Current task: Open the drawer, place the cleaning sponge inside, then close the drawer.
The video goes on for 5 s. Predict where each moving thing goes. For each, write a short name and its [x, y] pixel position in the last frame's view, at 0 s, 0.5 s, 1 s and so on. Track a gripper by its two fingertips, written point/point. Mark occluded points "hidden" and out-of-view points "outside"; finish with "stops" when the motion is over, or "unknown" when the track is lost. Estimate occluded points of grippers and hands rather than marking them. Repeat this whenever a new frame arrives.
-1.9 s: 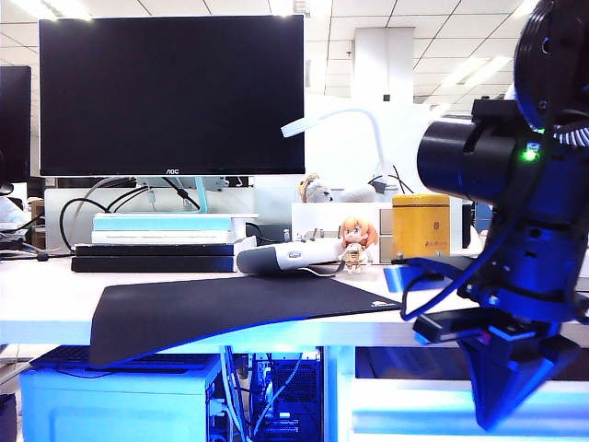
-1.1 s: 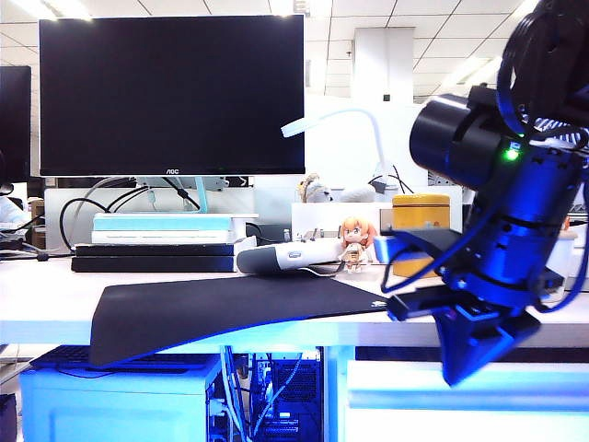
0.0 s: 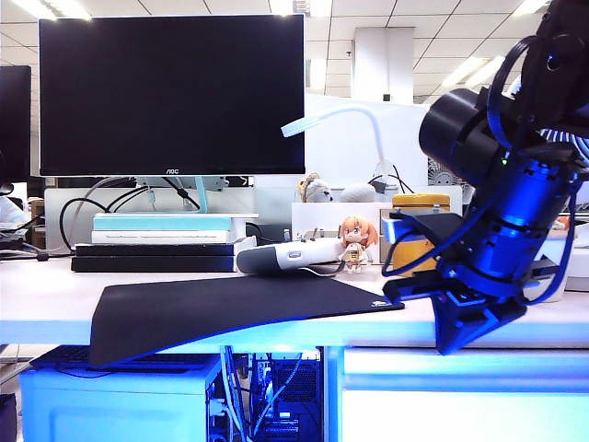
robot's right gripper: [440, 352]/[443, 351] [424, 348]/[428, 347] [439, 343]/[443, 343] [447, 309]/[451, 308] [446, 361]/[450, 361] [426, 391]/[430, 391] [424, 380]/[427, 379] [425, 372]/[429, 372] [435, 306]/[439, 305] [439, 163]/[443, 164] [526, 29]/[530, 30]

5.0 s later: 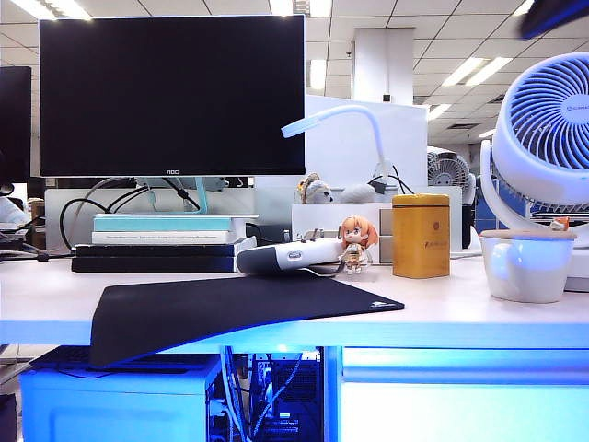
robot's left gripper: outside outside outside outside [113, 78]/[116, 77] outside outside outside stops
robot's right gripper: [527, 29]/[532, 30] outside outside outside outside outside outside outside outside outside outside

